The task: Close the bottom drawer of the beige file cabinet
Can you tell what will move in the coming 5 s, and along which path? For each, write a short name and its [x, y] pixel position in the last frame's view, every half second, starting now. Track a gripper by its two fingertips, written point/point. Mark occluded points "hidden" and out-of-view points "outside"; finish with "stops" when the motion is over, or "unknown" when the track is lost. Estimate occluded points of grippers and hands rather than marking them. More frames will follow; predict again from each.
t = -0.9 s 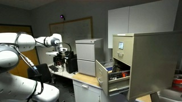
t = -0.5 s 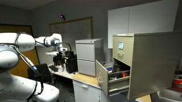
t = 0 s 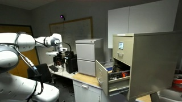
beige file cabinet drawer: [117, 75] [117, 75] [117, 75] [117, 75] [117, 75] [119, 74] [124, 73] [128, 72] [131, 71] stops
gripper: [63, 67]/[57, 66] [65, 66]/[59, 65] [75, 66]/[69, 66] [84, 68]/[82, 69] [92, 67]/[92, 67] [99, 67]/[99, 67] [104, 64]/[104, 64] [109, 61]/[109, 61] [112, 59]/[112, 59] stops

